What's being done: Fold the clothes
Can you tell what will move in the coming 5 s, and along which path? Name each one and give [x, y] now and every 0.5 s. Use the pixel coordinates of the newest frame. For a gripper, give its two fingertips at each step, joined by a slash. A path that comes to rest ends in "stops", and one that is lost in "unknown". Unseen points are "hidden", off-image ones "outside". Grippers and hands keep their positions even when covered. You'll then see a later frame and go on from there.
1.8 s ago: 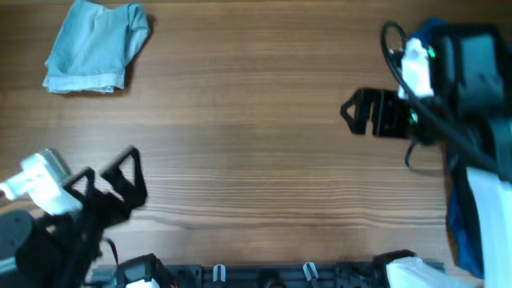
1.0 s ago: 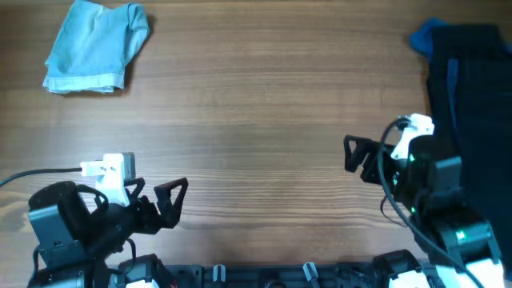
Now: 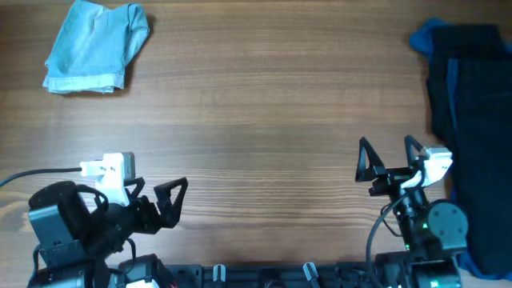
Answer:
left gripper: [142, 179]/[186, 178] [142, 179]/[186, 178] [142, 179]/[186, 178] [144, 174]/[187, 175] [153, 150]/[192, 161] [152, 152]/[187, 154] [147, 154]/[182, 152] stops
right gripper: [362, 138]/[408, 136] [373, 142]/[420, 142] [367, 146]/[416, 145] stops

